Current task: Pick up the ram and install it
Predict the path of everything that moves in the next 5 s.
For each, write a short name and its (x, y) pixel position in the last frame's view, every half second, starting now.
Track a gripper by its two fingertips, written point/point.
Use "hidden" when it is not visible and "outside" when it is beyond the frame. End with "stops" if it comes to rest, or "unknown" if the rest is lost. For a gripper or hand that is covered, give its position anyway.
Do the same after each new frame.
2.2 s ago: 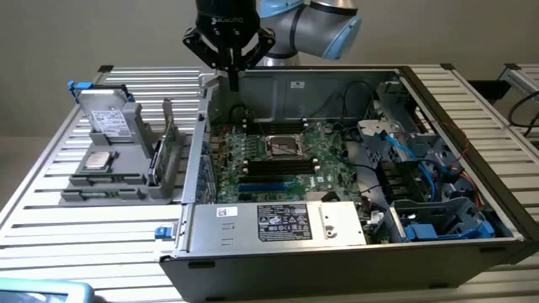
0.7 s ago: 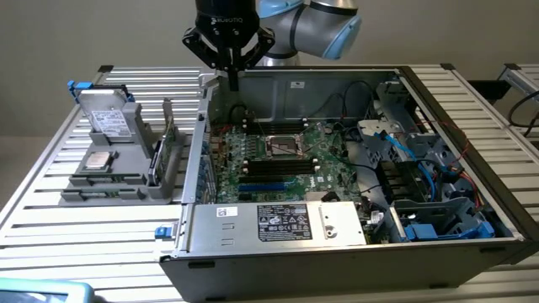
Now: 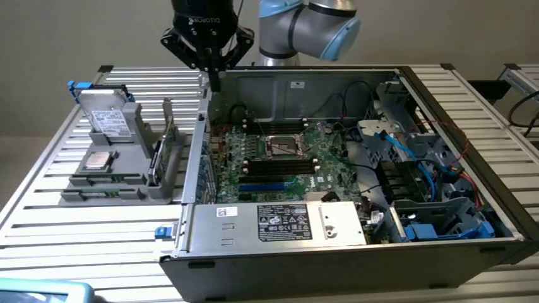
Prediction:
gripper: (215, 88)/(214, 88) (201, 89)/(200, 89) (186, 89)/(186, 89) (172, 91)/(171, 91) (158, 94)/(158, 94) (144, 98)/(144, 98) (130, 101)/(130, 101) (117, 106)/(117, 106) (105, 111)/(105, 111) (95, 117)/(94, 117) (90, 122)/(89, 122)

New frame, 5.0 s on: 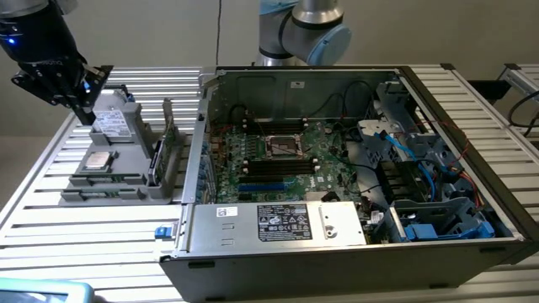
gripper: (90, 122)/(89, 122) (88, 129)/(88, 129) (87, 133)/(87, 133) stops

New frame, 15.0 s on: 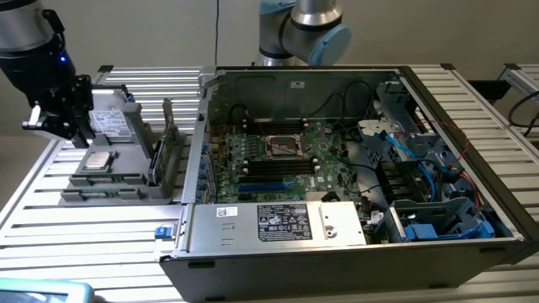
gripper: (89, 138)/(83, 147) (90, 141)/(86, 150) (92, 145)/(88, 153) (90, 150)/(87, 158) (85, 157)/(82, 166) (85, 167)/(81, 176) (87, 172)/(83, 181) (90, 174)/(87, 184) (92, 176)/(88, 186) (94, 179)/(91, 188) (96, 182)/(93, 191)

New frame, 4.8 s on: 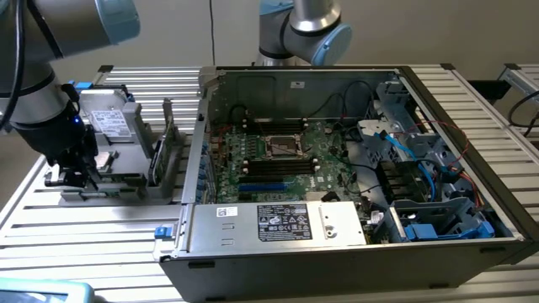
green RAM stick: (102, 194) (102, 194) (102, 194) (102, 194) (102, 194) (102, 194) (102, 194) (99, 190) (95, 185) (89, 177) (83, 170)
gripper: (96, 180)/(92, 190) (98, 183)/(94, 192) (100, 184)/(97, 193) (103, 186)/(99, 195) (103, 186)/(99, 196) (101, 190)/(101, 192) (101, 190)/(101, 192) (99, 187)/(98, 189) (96, 183)/(95, 185) (91, 177)/(91, 179) (86, 170)/(85, 171)

